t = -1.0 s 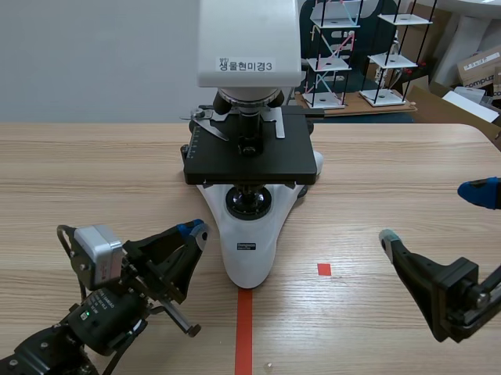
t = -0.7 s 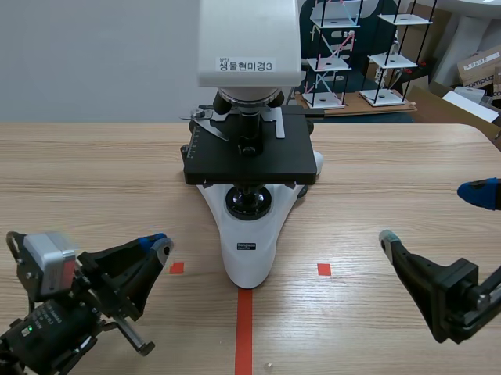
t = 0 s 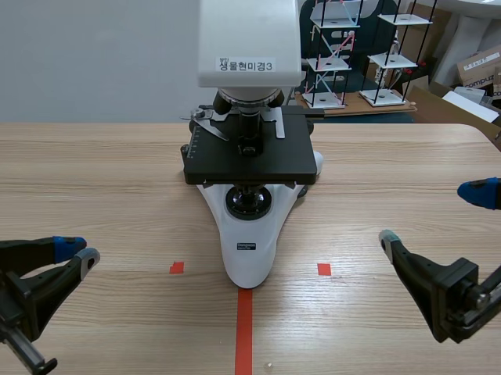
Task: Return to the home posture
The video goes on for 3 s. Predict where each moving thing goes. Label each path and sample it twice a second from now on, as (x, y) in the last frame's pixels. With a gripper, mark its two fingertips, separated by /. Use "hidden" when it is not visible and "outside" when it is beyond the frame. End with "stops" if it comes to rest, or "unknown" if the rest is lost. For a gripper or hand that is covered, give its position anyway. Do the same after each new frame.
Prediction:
left gripper: (82, 243)/(95, 254) (69, 217)/(130, 280) (34, 191)/(106, 256) (34, 187)/(107, 252) stops

